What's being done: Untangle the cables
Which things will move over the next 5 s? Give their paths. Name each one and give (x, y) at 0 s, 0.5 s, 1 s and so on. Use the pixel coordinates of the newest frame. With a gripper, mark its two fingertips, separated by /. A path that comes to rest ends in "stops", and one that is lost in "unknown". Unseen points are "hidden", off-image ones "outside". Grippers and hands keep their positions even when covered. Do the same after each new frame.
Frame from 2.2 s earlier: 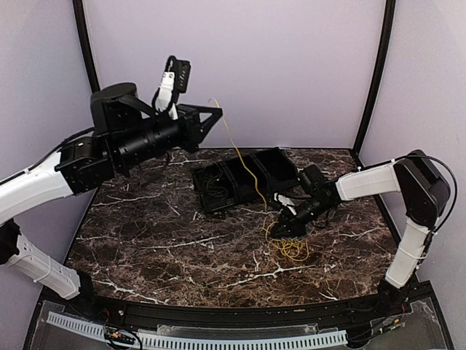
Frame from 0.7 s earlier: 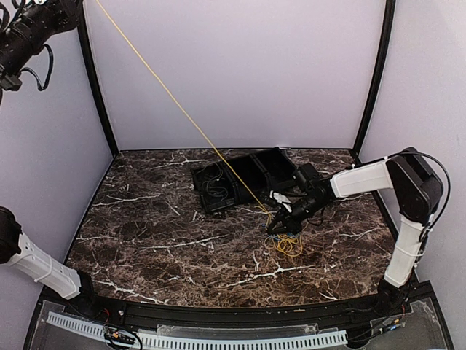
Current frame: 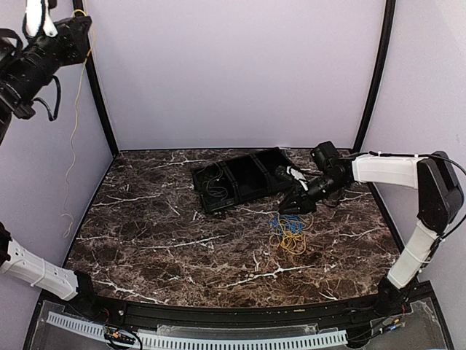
yellow cable: (75, 127) (127, 135) (165, 152) (183, 149) (200, 196) (204, 209) (211, 210) (216, 212) (221, 209) (231, 192) (219, 166)
robot's left gripper: (94, 20)/(95, 20) (141, 62)/(142, 62) (170, 61)/(171, 61) (189, 58)/(190, 58) (180, 79)/(181, 79) (172, 119)/(173, 119) (179, 128)/(179, 128) (181, 136)/(181, 136) (186, 156)/(186, 156) (170, 191)/(171, 191) (95, 164)/(96, 164)
robot's right gripper: (280, 212)/(281, 208) (277, 185)/(280, 178) (288, 160)/(295, 156) (286, 176)/(291, 173) (281, 176)/(286, 169) (259, 241)/(258, 231) (254, 244)/(253, 235) (243, 245)/(243, 240) (244, 220)/(244, 220) (278, 152)/(278, 151) (305, 139)/(305, 139)

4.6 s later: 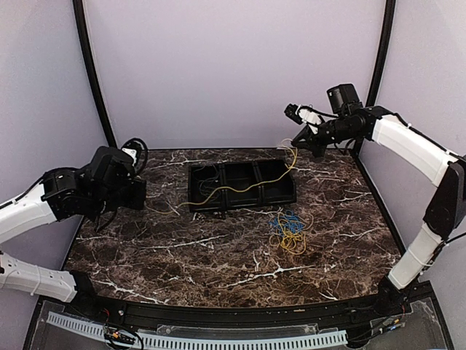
yellow cable: (233, 189) (215, 161) (217, 174) (226, 167) (238, 171) (243, 181) (244, 184) stops
robot's left gripper: (142, 186)/(143, 186) (81, 156)/(82, 156) (113, 145)/(114, 145) (178, 99)/(179, 99) (229, 112)/(230, 112) (235, 136)/(236, 136) (245, 176)/(246, 176) (244, 176)/(253, 175) (224, 160)/(251, 158) (190, 97)/(207, 81) (193, 85)/(183, 61)
robot's right gripper: (292, 144)/(292, 144) (308, 143)/(308, 143) (300, 134)/(300, 133) (261, 150)/(262, 150) (247, 167)/(249, 165) (278, 162)/(282, 159) (306, 195)/(310, 190) (305, 191)/(309, 186) (306, 144)/(310, 139) (309, 169)/(313, 164) (313, 167)/(317, 161)

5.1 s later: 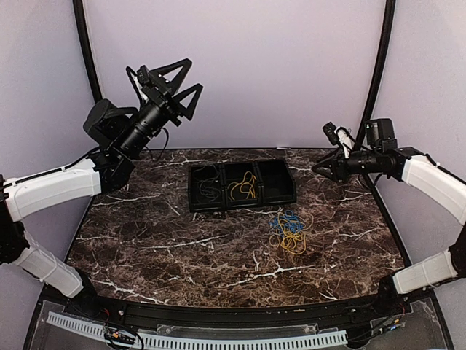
yellow cable with black mark: (293, 231) (293, 231) (293, 231) (293, 231) (297, 226) (300, 217) (298, 210) (308, 186) (297, 160) (293, 183) (289, 197)
yellow cable: (292, 238) (292, 238) (292, 238) (292, 238) (294, 236) (295, 235) (290, 236) (308, 219) (285, 206) (283, 226) (285, 238)
blue cable: (287, 224) (287, 224) (287, 224) (287, 224) (289, 222) (285, 226) (270, 242) (296, 240) (273, 221) (273, 239) (275, 249)
robot's left gripper: (201, 86)/(189, 61) (206, 77)/(188, 53) (186, 154)/(207, 146) (154, 185)/(181, 185) (181, 190)/(199, 194) (248, 198)/(266, 215) (291, 197)/(306, 214) (297, 229)/(299, 232) (274, 252)/(274, 253) (253, 231)/(263, 244) (287, 193)/(302, 209)
robot's right gripper: (313, 169)/(318, 163) (314, 173)/(318, 168) (319, 194)/(324, 187) (313, 220)/(318, 215) (310, 213)/(310, 213) (310, 180)/(310, 180) (307, 175)/(307, 175) (312, 127)/(312, 126) (325, 76)/(325, 76) (311, 124)/(311, 124) (305, 136)/(305, 136)

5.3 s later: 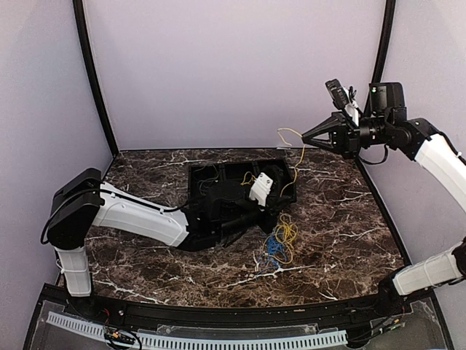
yellow cable with black mark: (285, 197) (266, 207) (256, 215) (250, 215) (191, 168) (131, 182) (218, 197) (222, 228) (208, 228) (191, 220) (151, 192)
yellow cable: (282, 238) (269, 245) (261, 249) (259, 252) (212, 222) (125, 225) (250, 234) (241, 253) (241, 256) (241, 257) (242, 261)
blue cable: (273, 251) (259, 257) (252, 260) (251, 261) (201, 222) (116, 234) (251, 240) (235, 263) (234, 265) (232, 265) (224, 267)
robot's left gripper: (289, 200)/(290, 201) (270, 194)/(271, 194) (257, 203)/(258, 203) (248, 207)/(248, 207) (174, 130)/(174, 130) (140, 128)/(140, 127) (201, 155)/(202, 155) (206, 214)/(207, 214) (191, 207)/(192, 207) (167, 190)/(167, 190) (84, 122)/(85, 122)
robot's right gripper: (304, 139)/(303, 139) (291, 221)/(290, 208) (272, 245)/(270, 228) (256, 238)/(256, 234) (256, 247)/(256, 245) (257, 243)/(257, 238) (264, 221)/(263, 207) (250, 235)/(248, 222) (224, 247)/(223, 232) (223, 252)/(223, 249) (223, 257)/(223, 253)

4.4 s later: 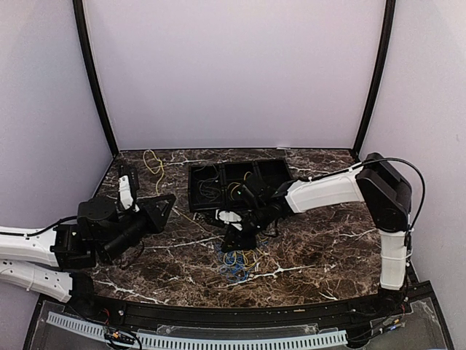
yellow cable with black mark: (197, 223) (156, 196) (113, 158) (113, 117) (182, 138) (209, 127) (229, 114) (232, 130) (238, 128) (248, 118) (248, 118)
yellow cable: (241, 256) (241, 260) (246, 262) (264, 256) (269, 248) stops
blue cable: (233, 265) (225, 266) (224, 264) (243, 255) (255, 249) stops
robot's left gripper: (173, 196)/(173, 196) (88, 125)/(88, 125) (50, 72)/(50, 71) (95, 61)/(96, 61) (165, 74)/(166, 74) (211, 67)/(212, 67) (217, 59)/(218, 59) (223, 78)/(224, 78) (232, 72)/(233, 72) (233, 55)/(233, 55) (235, 59)/(236, 59)
robot's right gripper: (223, 251)/(223, 248) (221, 254)/(221, 251) (226, 258)/(227, 253) (250, 250)/(251, 242) (273, 221)/(271, 208) (296, 212)/(298, 198) (297, 211)/(302, 196) (298, 210)/(302, 195) (297, 213)/(302, 198) stops

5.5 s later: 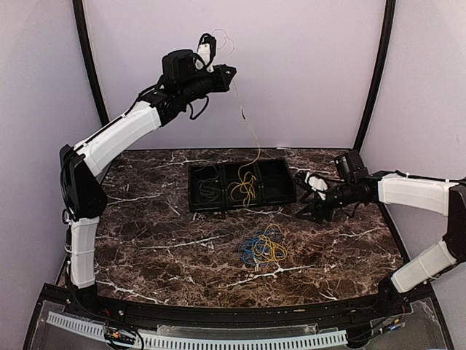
yellow cable with black mark: (248, 124) (247, 116) (248, 114) (250, 150) (240, 150) (246, 167) (253, 177) (253, 187) (253, 187) (253, 187) (248, 175)
robot's left gripper: (236, 72)/(236, 71) (234, 64)/(235, 64) (234, 61)/(235, 61) (237, 140)/(238, 140) (213, 110)/(214, 110) (224, 144)/(224, 144) (243, 158)/(244, 158) (241, 174)/(241, 174) (239, 171)/(240, 171) (239, 171)/(240, 171) (242, 182)/(243, 182)
robot's right gripper: (297, 216)/(301, 201) (297, 216)/(301, 202) (297, 218)/(301, 204) (297, 219)/(301, 205) (297, 220)/(301, 206) (297, 220)/(301, 206) (282, 182)/(289, 172) (274, 183)/(283, 177) (274, 196)/(282, 193) (274, 203)/(274, 203) (258, 163)/(258, 163)

